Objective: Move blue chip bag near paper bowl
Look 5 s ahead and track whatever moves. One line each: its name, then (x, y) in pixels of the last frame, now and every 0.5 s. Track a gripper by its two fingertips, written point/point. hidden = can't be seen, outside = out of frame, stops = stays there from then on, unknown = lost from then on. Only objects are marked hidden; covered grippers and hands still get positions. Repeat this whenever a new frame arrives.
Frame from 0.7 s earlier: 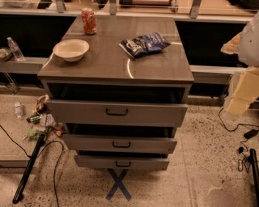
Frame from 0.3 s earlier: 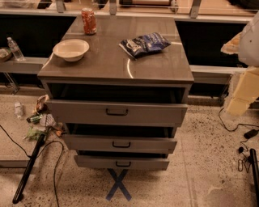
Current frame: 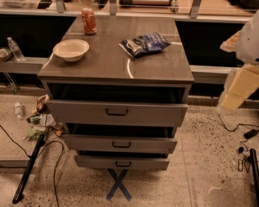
blue chip bag: (144, 45) (144, 45) (144, 45) (144, 45) (144, 45) (144, 45) (144, 45) (142, 45) (136, 45) (128, 43) (117, 40)
robot gripper: (222, 111)/(221, 48) (193, 74)/(212, 30) (177, 61)/(203, 31) (167, 60)/(193, 41) (157, 53)/(176, 40) (149, 47)/(161, 35) (146, 44)/(157, 35) (144, 43)/(153, 36) (146, 43)/(150, 39) (139, 36)/(142, 32) (128, 34)/(132, 30)

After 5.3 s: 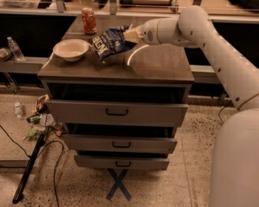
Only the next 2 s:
blue chip bag: (113, 42) (110, 46) (110, 54) stops
white paper bowl: (71, 50) (66, 50) (63, 50) stops
robot gripper: (123, 35)/(127, 31) (119, 37)/(123, 33) (111, 42)/(124, 32) (119, 44)/(141, 29) (144, 36)/(168, 24)

